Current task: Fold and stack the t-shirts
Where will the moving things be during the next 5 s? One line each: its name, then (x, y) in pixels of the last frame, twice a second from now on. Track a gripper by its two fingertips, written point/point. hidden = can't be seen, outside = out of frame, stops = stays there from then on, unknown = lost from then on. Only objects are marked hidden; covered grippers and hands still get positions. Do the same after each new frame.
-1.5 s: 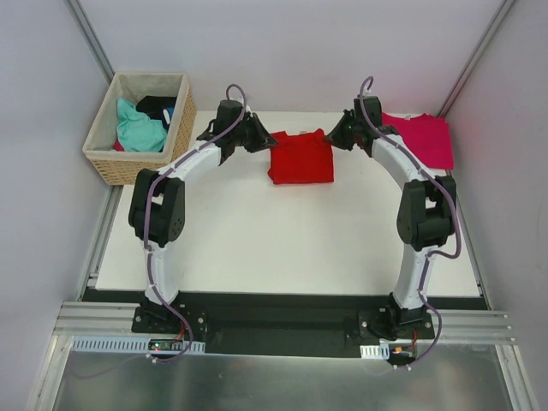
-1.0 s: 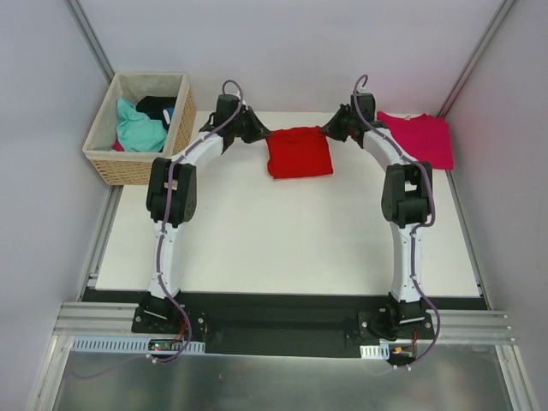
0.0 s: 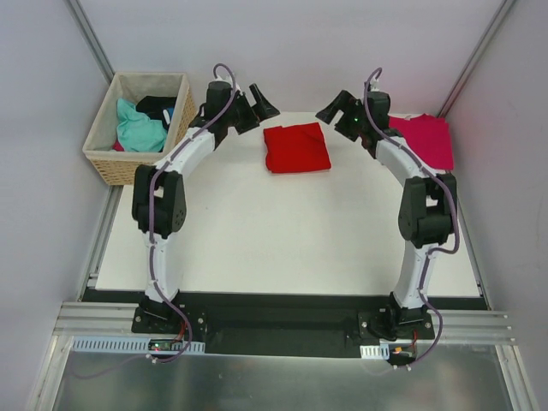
red folded t-shirt: (296, 149) (297, 150) (297, 151) (296, 171) (294, 208) (293, 227) stops
robot's left gripper: (261, 123)/(280, 112) (276, 147)/(292, 135) (275, 155)/(288, 142) (270, 174)/(284, 160) (258, 231)/(275, 219) (247, 218)/(267, 210) (256, 228)/(276, 221) (273, 230)/(289, 222) (277, 241)/(291, 231) (280, 240)/(291, 230) (277, 244)/(288, 233)
robot's right gripper: (317, 116)/(335, 128) (306, 127)/(324, 138) (304, 134)/(321, 145) (306, 158)/(322, 171) (296, 215)/(316, 224) (304, 223)/(329, 230) (307, 209)/(334, 215) (314, 206)/(341, 211) (314, 209)/(340, 215) (294, 214)/(319, 219) (284, 215)/(308, 220)

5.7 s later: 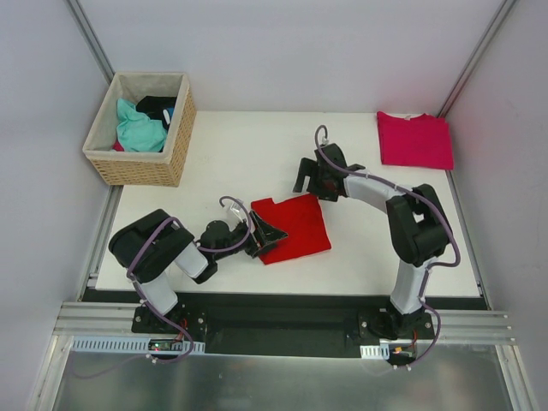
red folded t-shirt: (292, 228) (292, 228) (292, 228) (292, 228) (294, 229) (294, 229) (294, 229) (294, 229) (294, 229) (297, 227) (303, 223)
robot's right gripper: (295, 190)/(319, 196) (295, 182)/(319, 188) (290, 183)/(308, 187) (299, 190)/(313, 193) (308, 192)/(318, 194) (308, 191)/(319, 193) (308, 195)/(317, 197) (309, 197)/(314, 198) (311, 198)/(311, 198) (322, 193)/(322, 193) (332, 184)/(332, 184)

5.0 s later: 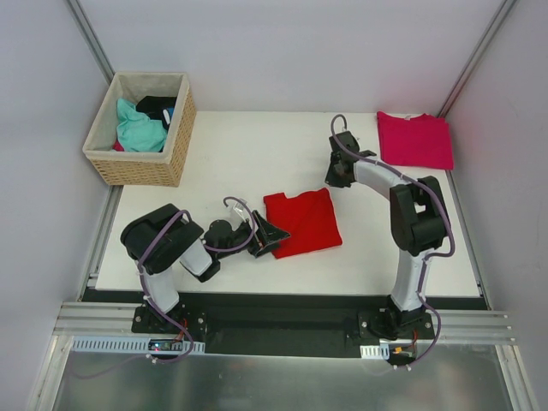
magenta folded t-shirt: (414, 140) (414, 140) (414, 140) (414, 140) (414, 140) (414, 140) (414, 140) (414, 140) (414, 140) (406, 148) (388, 162)
robot's left gripper: (279, 245)/(289, 235) (281, 242)/(293, 232) (283, 199)/(302, 193) (283, 211)/(301, 203) (283, 208)/(302, 200) (277, 212)/(296, 203) (275, 200)/(292, 193) (262, 213)/(280, 207) (261, 217)/(279, 209) (261, 217)/(279, 209) (257, 221)/(274, 213)
robot's right gripper: (332, 184)/(332, 184) (324, 163)/(346, 169) (320, 193)/(343, 198) (318, 208)/(341, 215) (313, 233)/(335, 239) (316, 240)/(337, 245) (338, 161)/(365, 171) (369, 133)/(392, 147) (375, 128)/(395, 141) (373, 138)/(390, 154) (350, 163)/(368, 180)

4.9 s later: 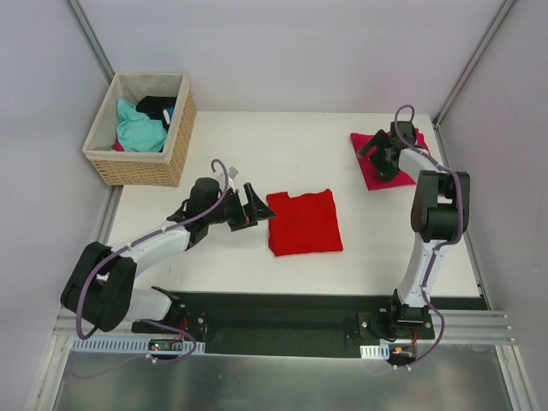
red folded t-shirt: (304, 223) (304, 223) (304, 223) (304, 223) (306, 221) (309, 219) (311, 218) (301, 224) (282, 229) stops
magenta folded t-shirt: (392, 159) (369, 174) stops
robot's left gripper: (258, 221)/(275, 213) (251, 224)/(267, 218) (259, 242)/(278, 237) (258, 260)/(277, 251) (277, 248)/(292, 238) (283, 246)/(295, 237) (290, 244)/(291, 244) (277, 252)/(278, 251) (259, 253)/(260, 253) stops
robot's right gripper: (358, 158)/(375, 175) (327, 173)/(347, 188) (334, 169)/(361, 180) (340, 208)/(367, 217) (341, 208)/(369, 216) (345, 207)/(373, 216) (347, 207)/(375, 216) (328, 211)/(352, 221) (303, 205)/(324, 215) (288, 198)/(307, 208) (295, 206)/(300, 208)

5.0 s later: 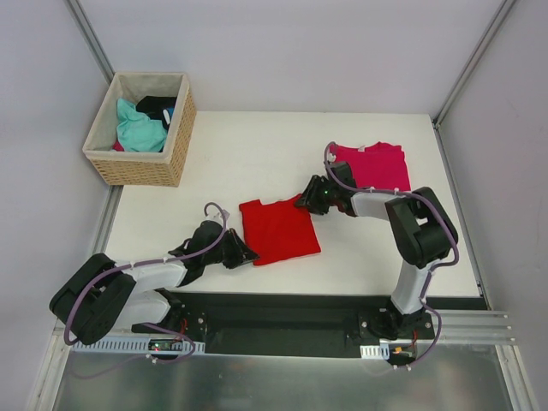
red folded t-shirt: (279, 230) (283, 228) (303, 200) (325, 175) (346, 156) (352, 150) (358, 144) (365, 150) (373, 168) (371, 173) (370, 177)
robot's left gripper: (257, 256)/(258, 256) (259, 254)/(259, 253) (279, 222)/(280, 221) (297, 195)/(298, 195) (316, 173)/(317, 172) (332, 154)/(333, 154) (334, 154)/(335, 154) (354, 167)/(354, 166) (358, 181)/(358, 181) (345, 199)/(346, 199) (344, 200)/(344, 200)
robot's right gripper: (294, 205)/(300, 208) (300, 205)/(300, 205) (308, 178)/(308, 178) (347, 151)/(347, 151) (377, 129)/(377, 129) (385, 120)/(385, 120) (379, 114)/(380, 114) (381, 125)/(381, 125) (393, 145)/(393, 145) (393, 149)/(393, 149) (386, 140)/(405, 156)

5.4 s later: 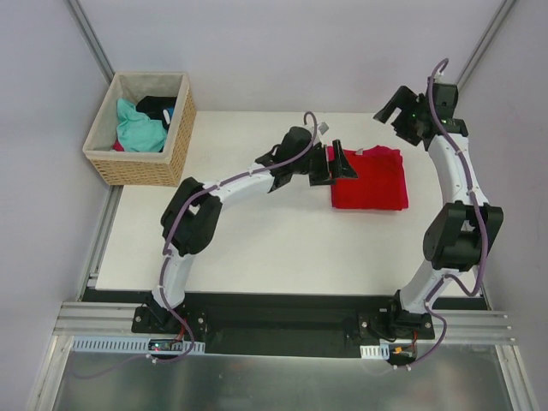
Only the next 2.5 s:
red folded t-shirt: (368, 181) (368, 181) (368, 181) (353, 189) (343, 195) (343, 195)
magenta folded t-shirt: (367, 177) (367, 177) (365, 178) (350, 185) (340, 189) (340, 189)
robot's left gripper: (337, 181)/(357, 175) (318, 178)/(339, 171) (290, 191)/(311, 183) (280, 194)/(301, 186) (267, 191)/(289, 185) (231, 208)/(256, 205)
robot's right gripper: (376, 118)/(397, 133) (361, 141)/(382, 155) (352, 163)/(372, 176) (327, 172)/(348, 182) (333, 149)/(361, 156) (344, 183)/(375, 185)

